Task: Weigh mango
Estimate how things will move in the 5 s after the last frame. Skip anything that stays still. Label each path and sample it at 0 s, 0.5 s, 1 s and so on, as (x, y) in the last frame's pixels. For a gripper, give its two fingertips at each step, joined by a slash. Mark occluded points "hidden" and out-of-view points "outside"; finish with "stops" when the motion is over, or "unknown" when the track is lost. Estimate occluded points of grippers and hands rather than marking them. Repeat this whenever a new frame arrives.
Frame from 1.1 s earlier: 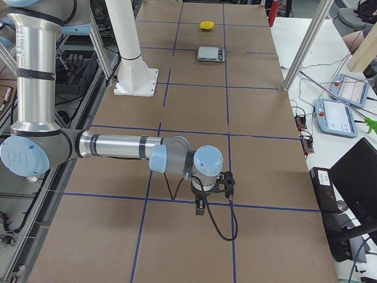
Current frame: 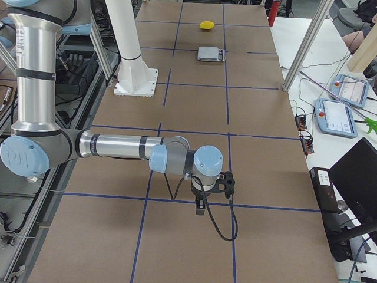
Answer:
yellow mango: (207, 25) (207, 25) (207, 25) (209, 25) (212, 24) (212, 30) (211, 38) (210, 45) stops
right gripper: outside outside (207, 24)/(208, 22) (209, 25)/(210, 22) (212, 26)/(212, 23) (212, 31)/(213, 28) (212, 39)/(212, 36) (211, 47)/(211, 44) (212, 42)/(212, 39) (215, 24)/(215, 21) outside

